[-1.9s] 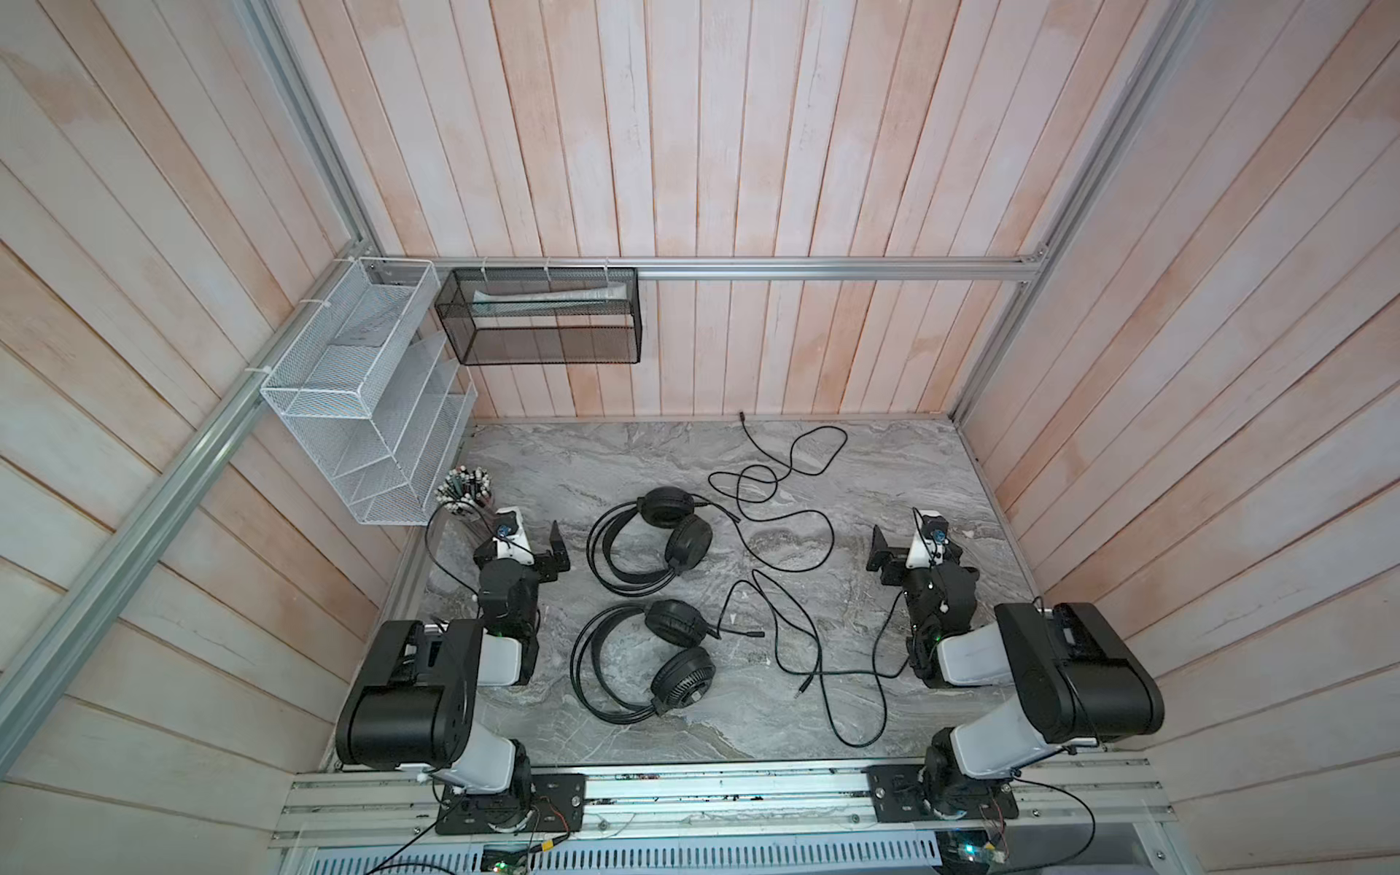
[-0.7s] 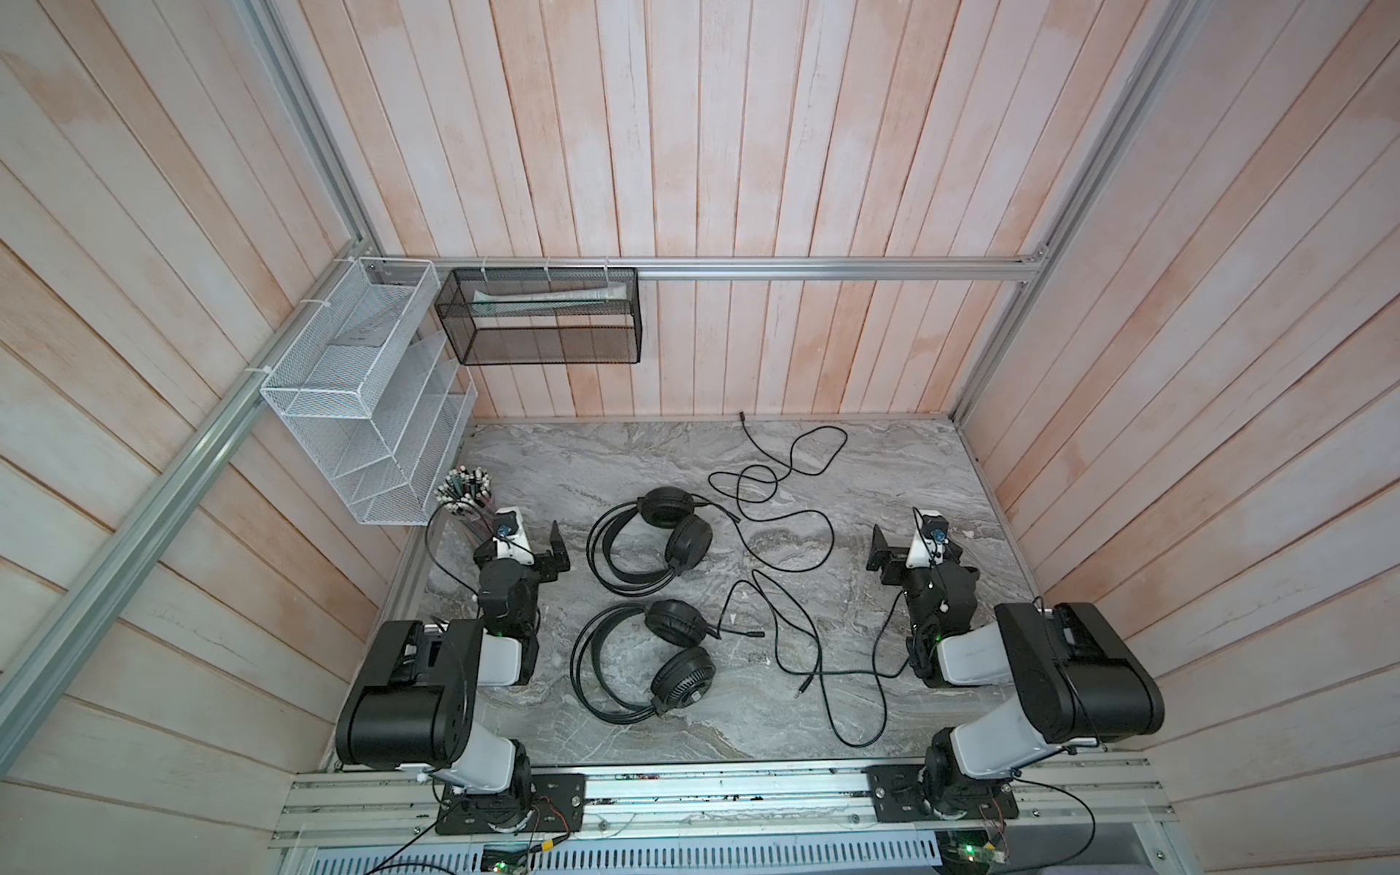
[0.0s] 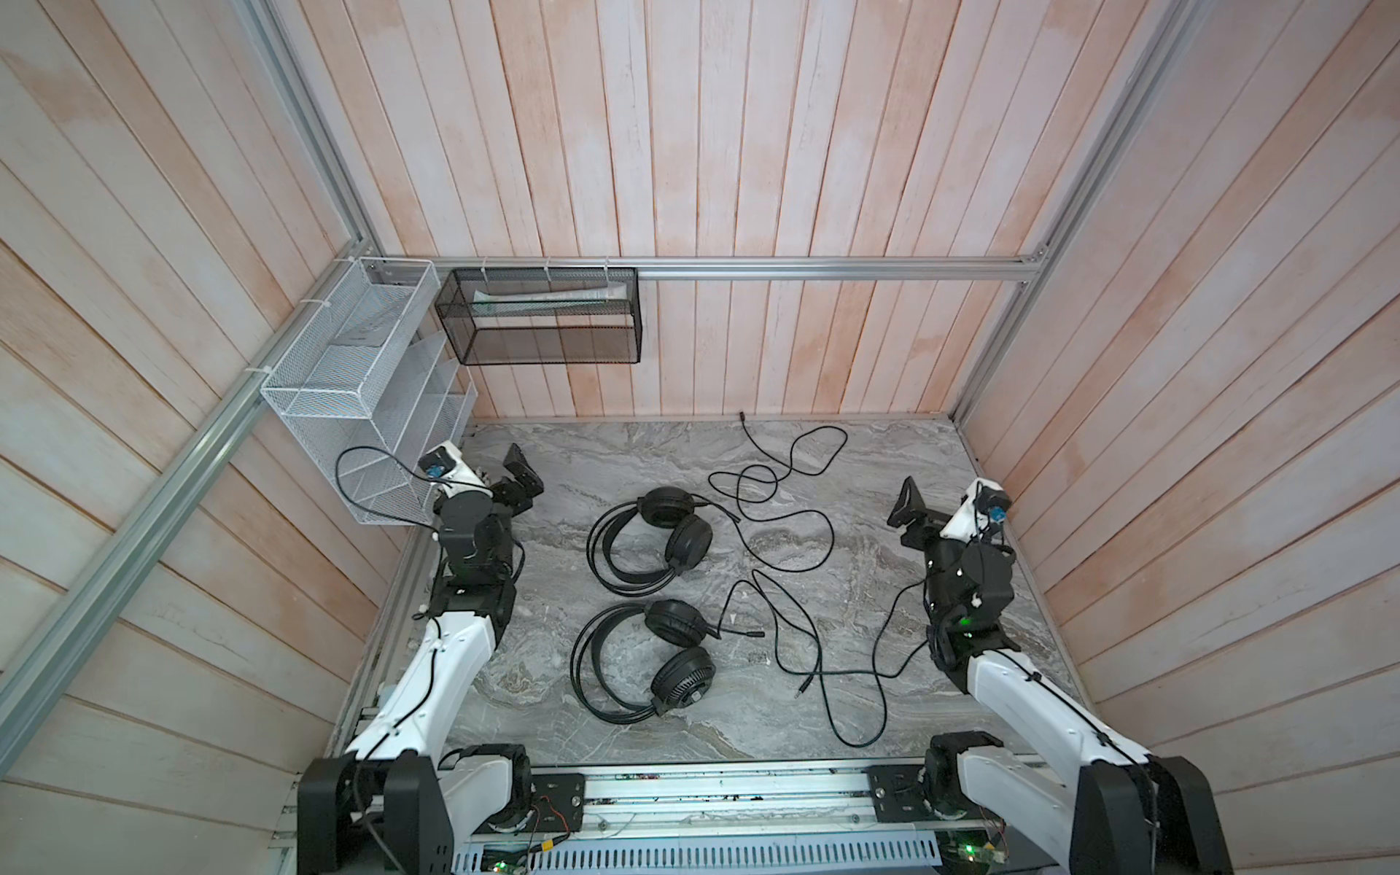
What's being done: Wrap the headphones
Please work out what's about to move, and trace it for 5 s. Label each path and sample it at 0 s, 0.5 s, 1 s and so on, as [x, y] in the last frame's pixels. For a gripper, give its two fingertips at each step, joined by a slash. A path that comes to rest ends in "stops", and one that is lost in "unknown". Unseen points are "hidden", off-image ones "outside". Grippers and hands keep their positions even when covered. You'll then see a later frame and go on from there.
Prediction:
black wired headphones: [650, 540] [650, 540] [650, 540] [650, 540] [651, 539] [648, 500] [644, 431] [647, 429] [647, 436] [647, 439] [642, 450]
robot's left gripper: [465, 476]/[515, 448] [518, 515]/[561, 486] [575, 533]/[623, 522] [570, 564]/[616, 559] [587, 554]/[609, 552] [586, 532]/[590, 531] [565, 438]/[569, 437] [568, 434]/[572, 433] [570, 448]/[574, 447] stops
robot's right gripper: [909, 480]/[964, 496] [862, 493]/[900, 515] [809, 530]/[850, 542] [804, 530]/[845, 540] [799, 533]/[841, 541] [796, 529]/[837, 532] [814, 518]/[852, 504] [762, 543]/[779, 516] [743, 522]/[760, 504] [732, 525]/[746, 507] [724, 533]/[729, 526]

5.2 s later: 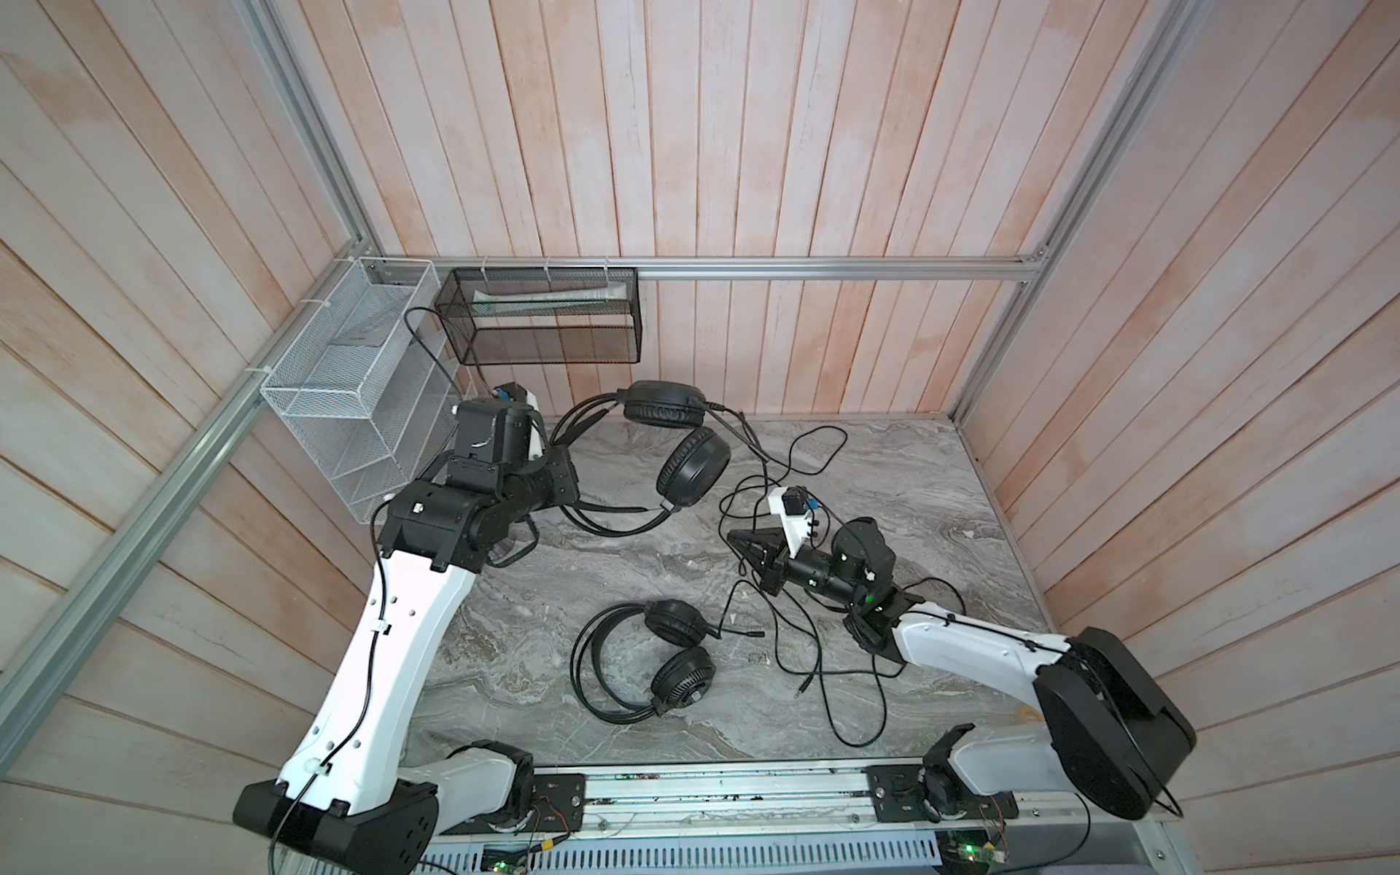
black wired headphones: [639, 455] [626, 444] [632, 483] [631, 470] [648, 490] [667, 528] [679, 562] [688, 570] [693, 575] [685, 536] [678, 468]
robot's left gripper: [562, 468]/[565, 468] [546, 461]/[550, 460] [558, 496]/[562, 495] [561, 482]/[564, 481] [572, 498]/[575, 497] [570, 519]/[574, 520] [602, 521]/[606, 522] [615, 521]/[618, 522] [624, 529]/[627, 531] [610, 503]/[614, 503] [593, 452]/[597, 452]
robot's right gripper: [728, 537]/[729, 536] [743, 574]/[745, 572] [780, 514]/[783, 513] [761, 576]/[764, 575] [738, 592]/[740, 590] [783, 537]/[786, 534] [739, 452]/[743, 450] [704, 442]/[707, 440] [690, 446]/[732, 416] [741, 441]/[801, 416] [796, 509]/[853, 492]

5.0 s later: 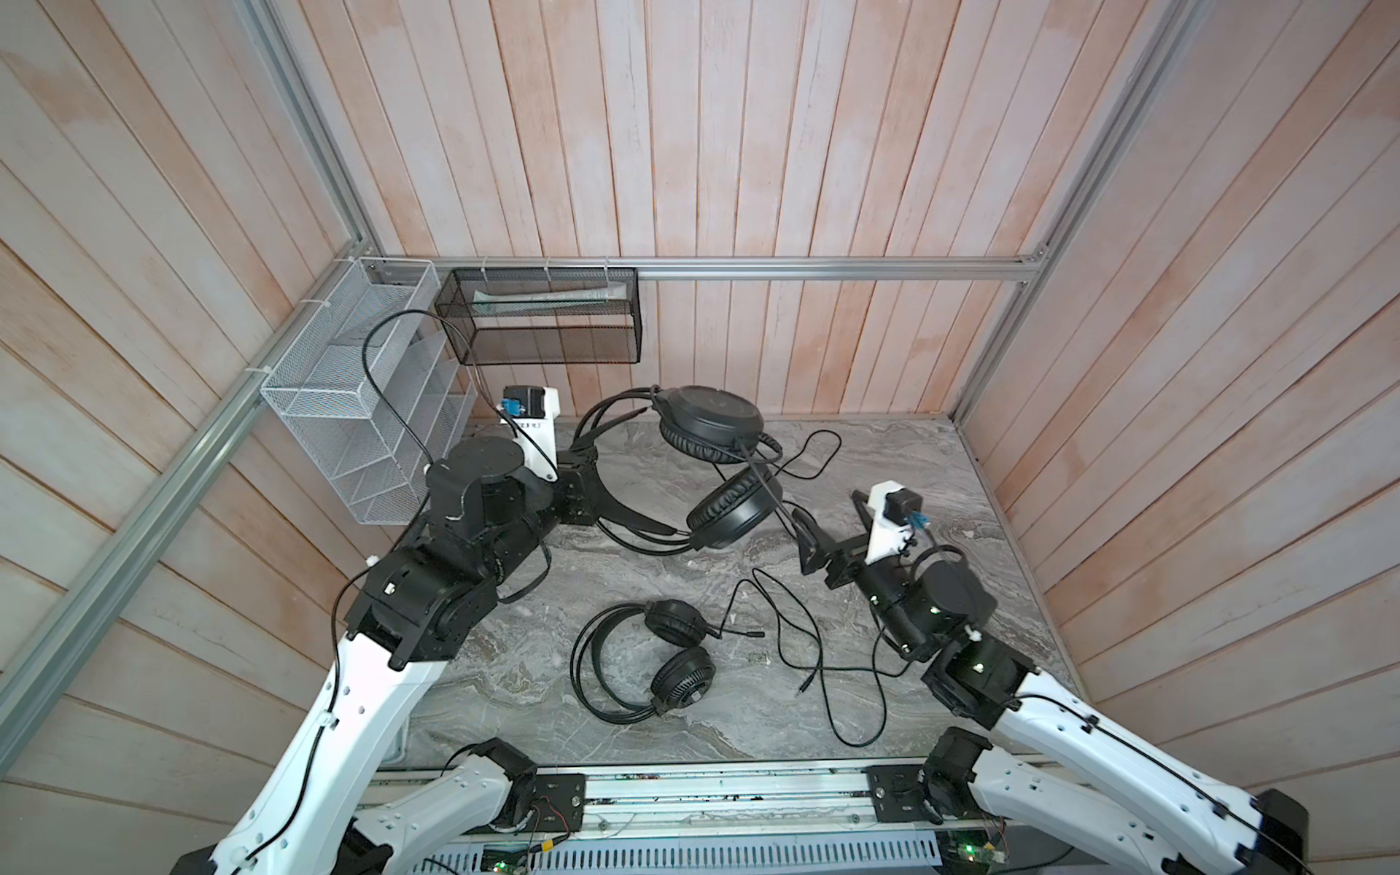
black wired headphones: [678, 468] [685, 453] [687, 446] [660, 426] [649, 424] [667, 480] [665, 498] [663, 516] [665, 504] [669, 476] [688, 387]
robot's left gripper: [593, 452]/[597, 452] [601, 446]/[605, 446] [602, 444]/[606, 444] [579, 433]/[582, 432] [569, 439]/[573, 438] [586, 478]/[589, 478] [595, 509]/[599, 509] [598, 516]/[602, 515] [598, 518]/[601, 518] [592, 492]/[596, 492] [593, 376]/[597, 375]
robot's right gripper: [796, 510]/[852, 493] [727, 536]/[754, 516] [696, 518]/[709, 505] [708, 531]/[709, 530] [710, 564]/[712, 562] [721, 545]/[723, 542] [736, 502]/[738, 500] [723, 483]/[732, 477] [722, 470]/[740, 458] [752, 506]/[779, 487] [738, 558]/[770, 531]

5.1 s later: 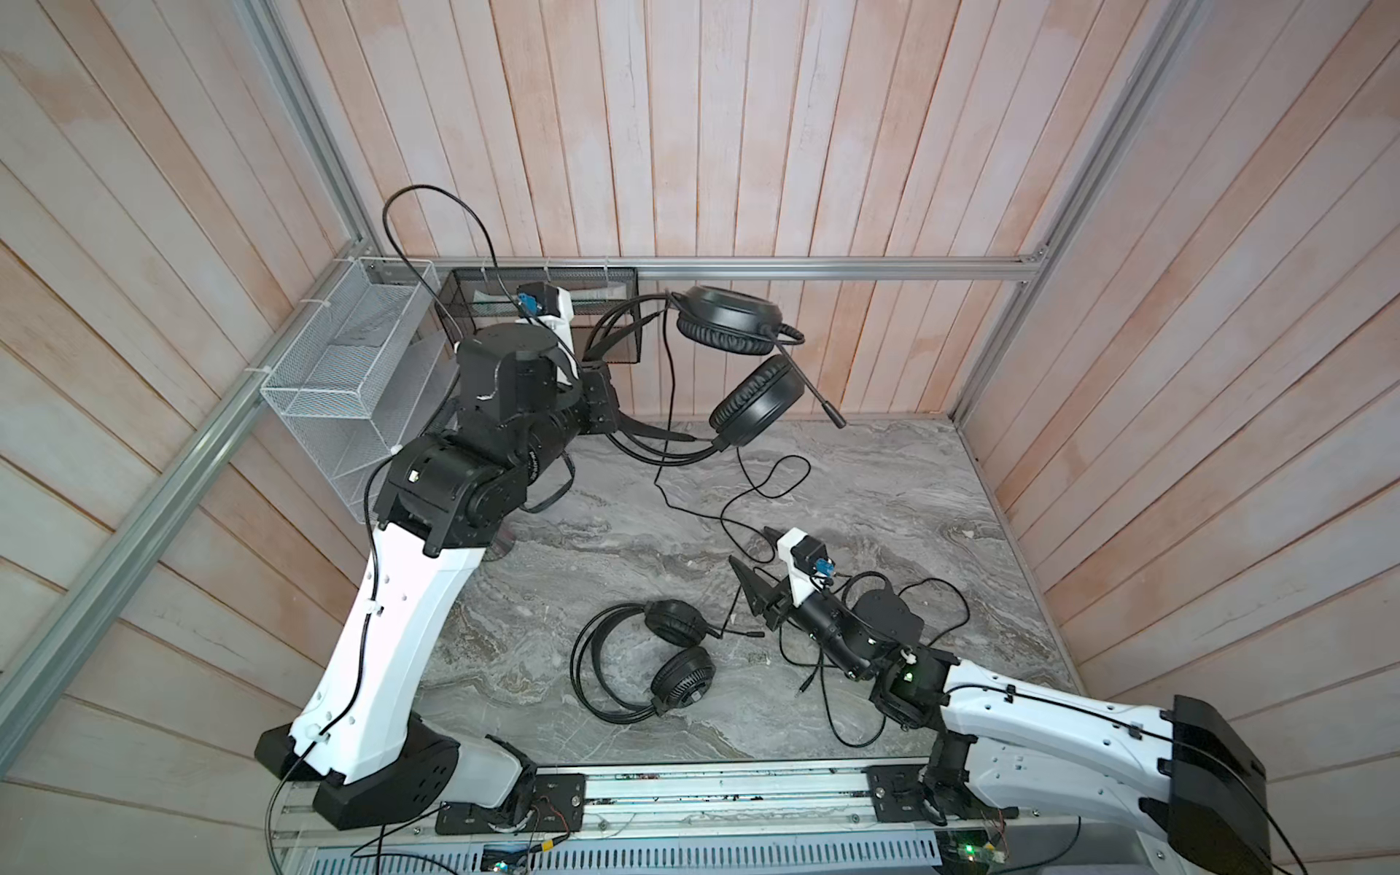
black wired headphones: [691, 374] [717, 365] [725, 373] [719, 377] [682, 400] [672, 440] [656, 447] [654, 448] [685, 500] [703, 542] [704, 549]
robot's left gripper: [599, 370]/[603, 370] [620, 354]/[625, 354] [626, 360]/[631, 360] [626, 364]/[631, 364] [590, 389]/[594, 389] [602, 453]/[605, 453] [564, 432]/[567, 430] [574, 454]/[577, 453] [611, 506]/[614, 506] [620, 528]/[623, 529] [625, 531]/[628, 531]
robot's right gripper: [730, 557]/[763, 530] [685, 537]/[717, 515] [677, 502]/[706, 489] [686, 499]/[688, 497] [713, 549]/[715, 547] [721, 533]/[723, 531] [711, 585]/[712, 582] [691, 593]/[693, 590] [742, 543]/[744, 540] [770, 486]/[773, 483] [767, 456]/[774, 450]

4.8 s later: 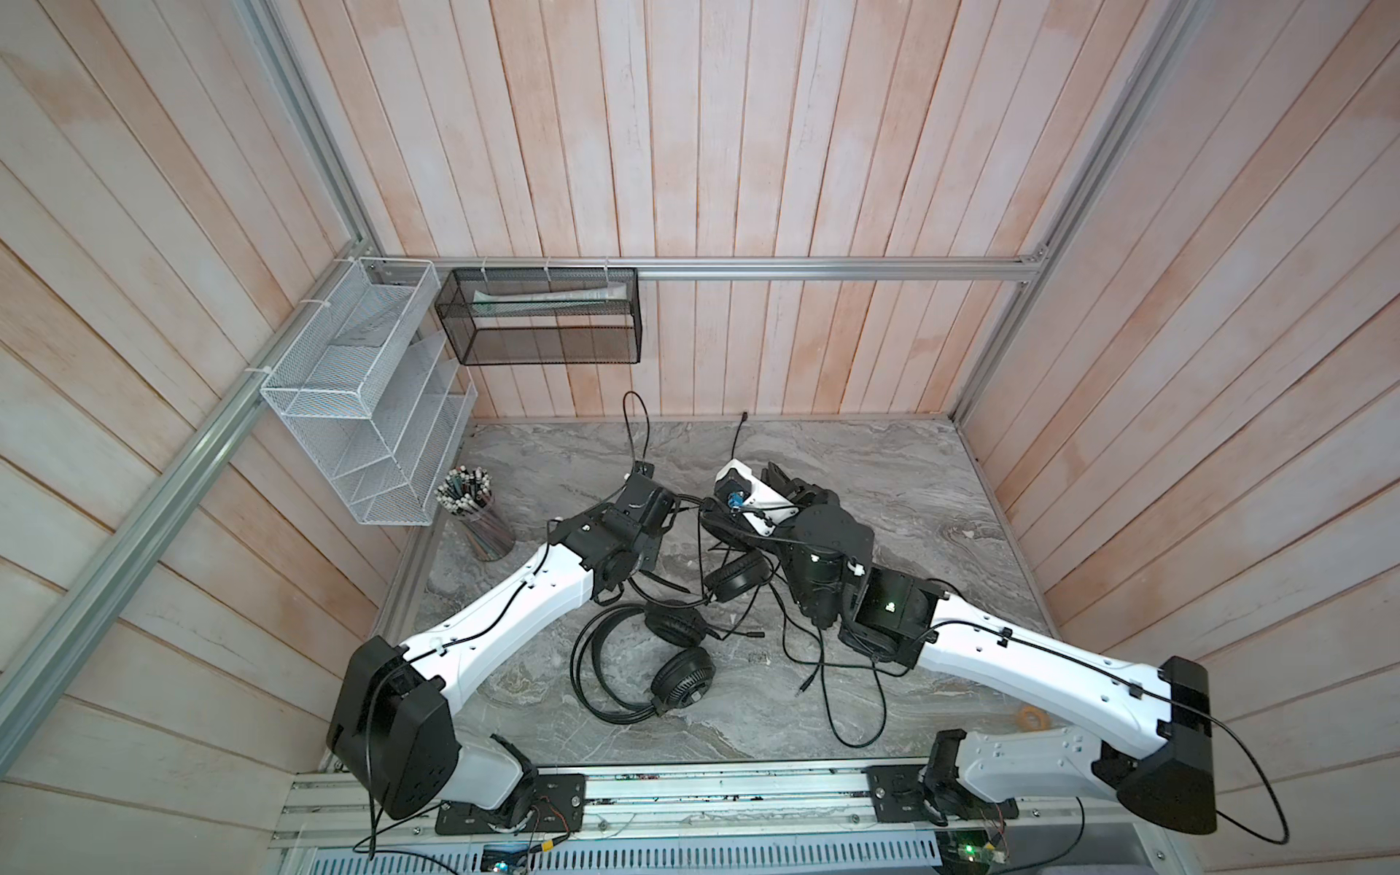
black wired headphones: [707, 549] [696, 543] [672, 519] [688, 535] [697, 548] [692, 541] [694, 540] [698, 540] [703, 541] [715, 541] [727, 542]
robot's left gripper: [627, 531]/[630, 532] [619, 525]/[622, 526] [573, 493]/[576, 493] [615, 516]/[618, 517] [634, 534]/[638, 534] [622, 533]/[626, 533] [641, 545]/[644, 545] [632, 545]/[635, 545] [647, 548]/[651, 548] [663, 553]/[665, 553] [663, 546]/[666, 546]
robot's right gripper: [766, 470]/[772, 464] [761, 445]/[764, 443] [743, 472]/[746, 469] [741, 437]/[744, 435] [701, 453]/[702, 450] [705, 459]/[707, 455] [691, 439]/[693, 436] [677, 445]/[679, 442] [696, 431]/[698, 428] [673, 419]/[675, 417] [699, 411]/[702, 407]

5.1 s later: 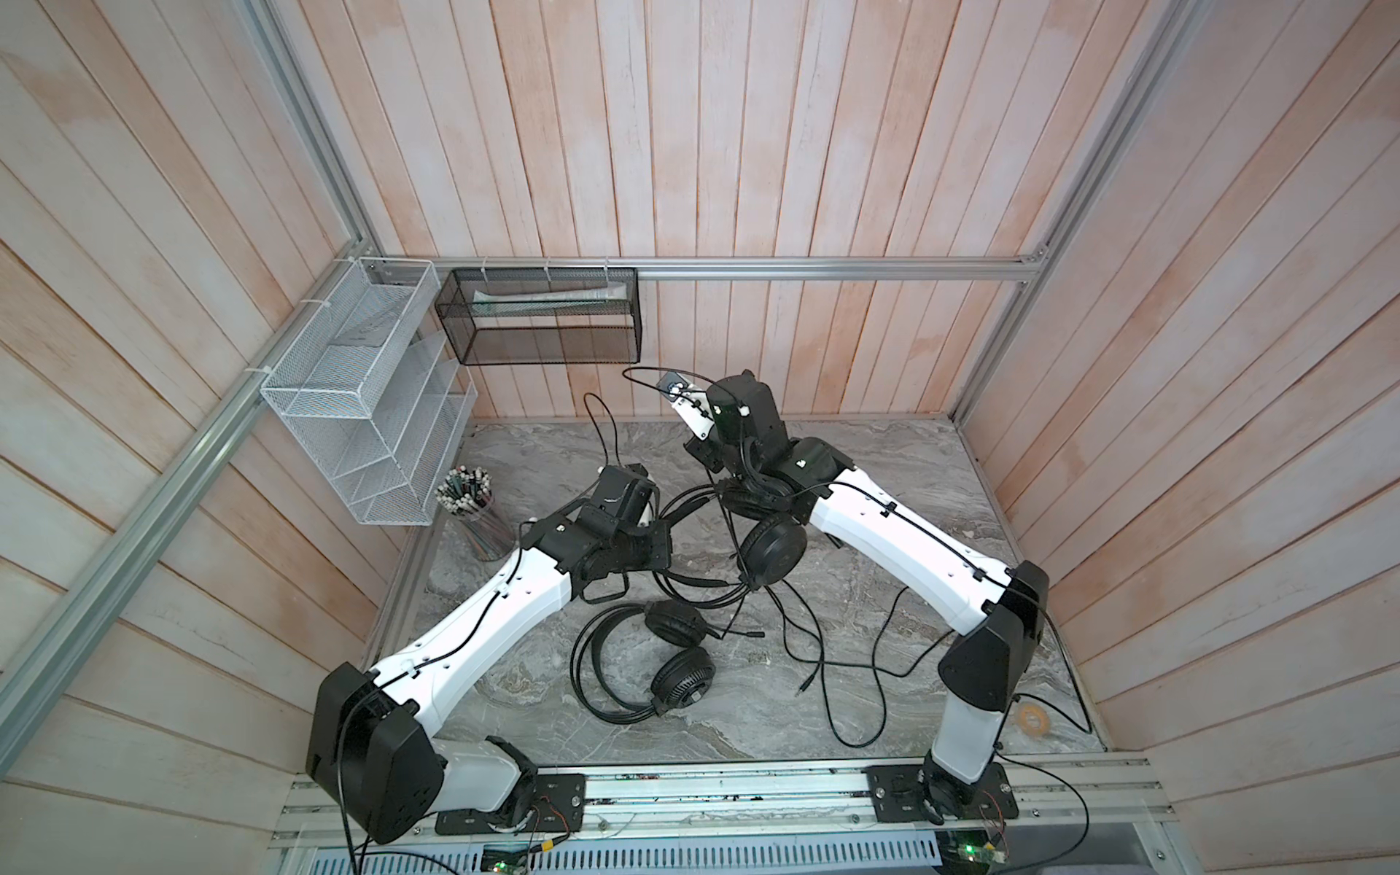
black wired headphones: [728, 542] [717, 547] [687, 540] [705, 553] [715, 549] [700, 536] [698, 532] [708, 547] [698, 549] [687, 533] [683, 488]
robot's left gripper: [664, 547]/[666, 546] [646, 549]/[650, 549] [617, 538]/[620, 538] [639, 547]/[642, 548] [646, 544]/[650, 544] [631, 536]/[634, 535] [631, 536]/[635, 536] [636, 539]/[639, 539] [632, 546]/[635, 546] [611, 540]/[614, 540] [598, 488]/[601, 488]
robot's right gripper: [699, 411]/[703, 407] [687, 429]/[689, 426] [736, 445]/[738, 443] [708, 442]/[710, 439] [702, 425]/[703, 423] [696, 439]/[698, 437] [704, 431]/[706, 429] [707, 421]/[709, 418] [701, 435]/[714, 420] [729, 424]/[760, 400] [838, 439]/[883, 434]

